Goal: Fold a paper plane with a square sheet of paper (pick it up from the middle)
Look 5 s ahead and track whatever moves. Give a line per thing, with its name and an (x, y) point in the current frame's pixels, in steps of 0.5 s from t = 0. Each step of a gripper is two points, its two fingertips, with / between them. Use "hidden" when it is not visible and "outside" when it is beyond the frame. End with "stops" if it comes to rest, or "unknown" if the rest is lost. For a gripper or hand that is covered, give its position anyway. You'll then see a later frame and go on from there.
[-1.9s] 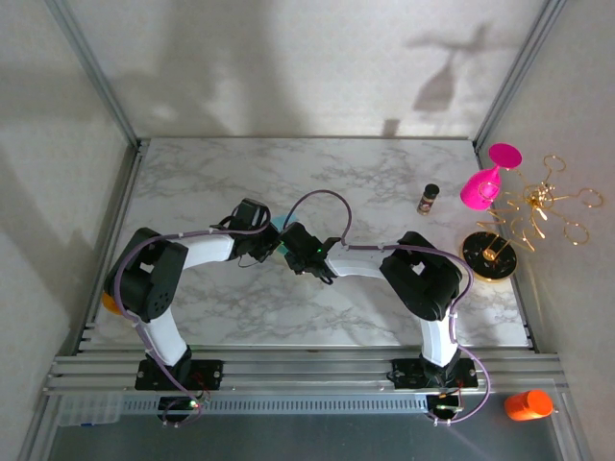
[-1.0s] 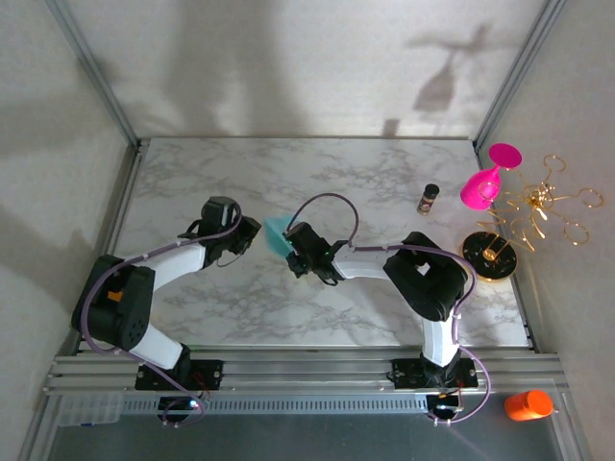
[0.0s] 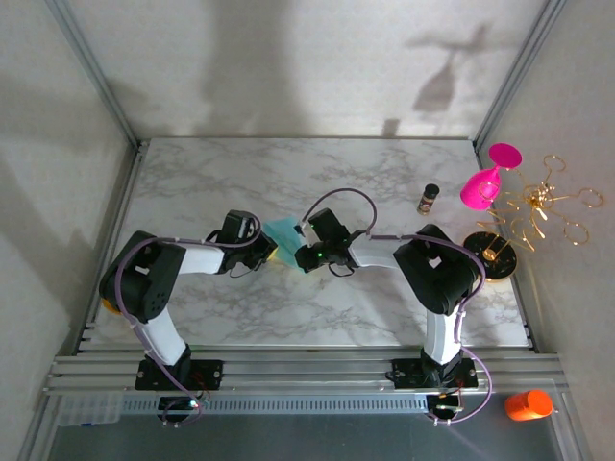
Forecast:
robot's left gripper: (275, 250)/(276, 248) (277, 243)/(279, 240) (285, 245)/(291, 239) (284, 249)/(292, 242) (284, 249)/(293, 241) (283, 248)/(292, 241) (287, 232)/(291, 229) (293, 237)/(295, 235) (296, 242)/(297, 240) stops

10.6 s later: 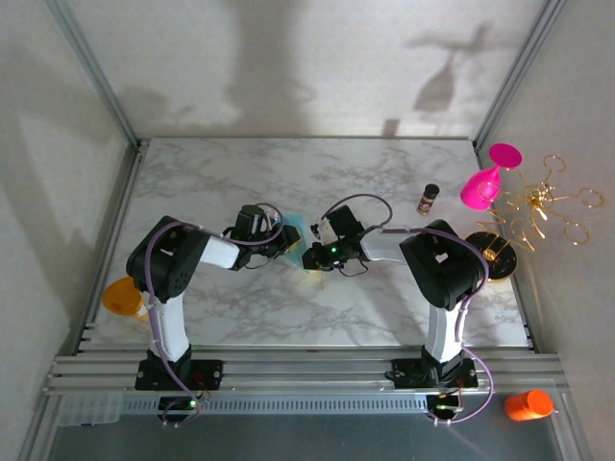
robot's right gripper: (303, 267)/(306, 268) (304, 267)/(307, 267) (304, 267)/(307, 268) (304, 268)/(307, 268) (304, 268)/(307, 268) (304, 268)/(307, 268) (304, 268)/(307, 268) (303, 267)/(306, 267) (299, 252)/(302, 252) (299, 253)/(301, 254) (302, 256)/(305, 256)

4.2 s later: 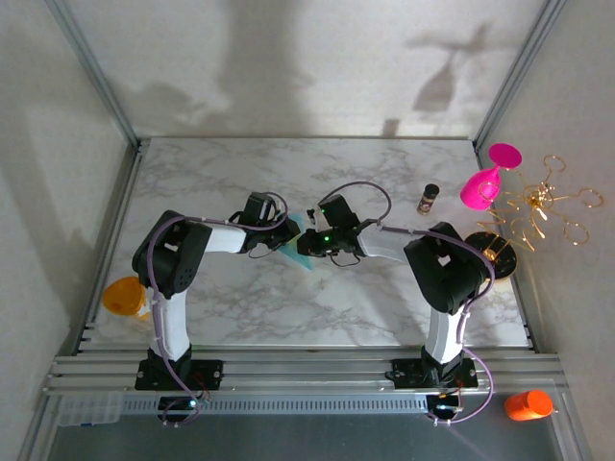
robot's right gripper: (297, 250)/(299, 250) (301, 254)/(303, 255) (303, 256)/(305, 256) (304, 259)/(306, 259) (305, 262)/(307, 262) (304, 262)/(307, 262) (297, 254)/(298, 254) (299, 258)/(300, 258) (301, 262)/(302, 262) (309, 271)/(310, 271) (313, 273)/(316, 273)

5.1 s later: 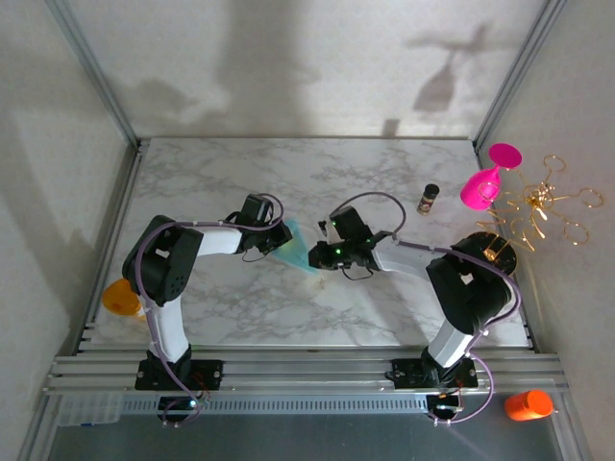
robot's left gripper: (288, 239)/(289, 238) (288, 239)/(289, 237) (295, 236)/(298, 234) (299, 249)/(300, 249) (297, 248)/(299, 247) (284, 234)/(286, 233) (254, 215)/(256, 214) (278, 223)/(280, 221) (285, 235)/(287, 234) stops
robot's right gripper: (309, 263)/(311, 263) (304, 261)/(306, 261) (306, 261)/(307, 261) (306, 261)/(307, 261) (306, 261)/(307, 261) (307, 260)/(308, 260) (306, 260)/(308, 260) (305, 260)/(307, 260) (296, 247)/(299, 247) (296, 251)/(298, 251) (306, 265)/(307, 265)

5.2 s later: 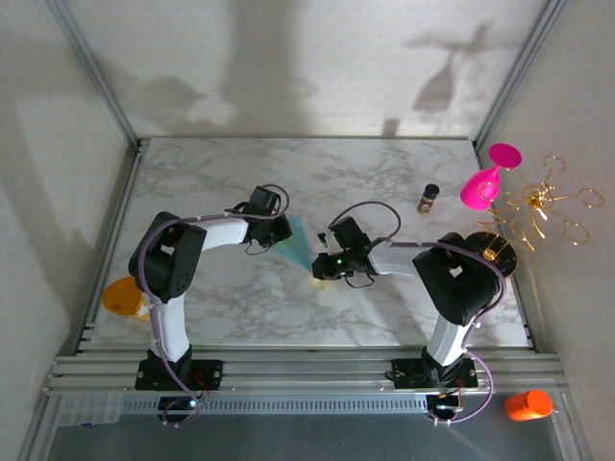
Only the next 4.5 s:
light blue folded paper: (291, 242) (290, 240) (290, 240) (290, 240) (290, 240) (291, 215) (288, 205) stops
robot's left gripper: (285, 234)/(288, 233) (276, 220)/(287, 213) (260, 232)/(270, 221) (274, 243)/(283, 233) (275, 241)/(283, 233) (273, 221)/(282, 209) (283, 211)/(287, 201) (287, 203)/(290, 197) (288, 202)/(290, 199) (287, 204)/(287, 203)
robot's right gripper: (314, 274)/(315, 274) (305, 235)/(313, 236) (299, 232)/(306, 234) (299, 234)/(303, 235) (298, 235)/(300, 236) (298, 211)/(298, 211) (296, 200)/(296, 200) (294, 201)/(294, 201) (294, 201)/(294, 201) (304, 194)/(309, 198)

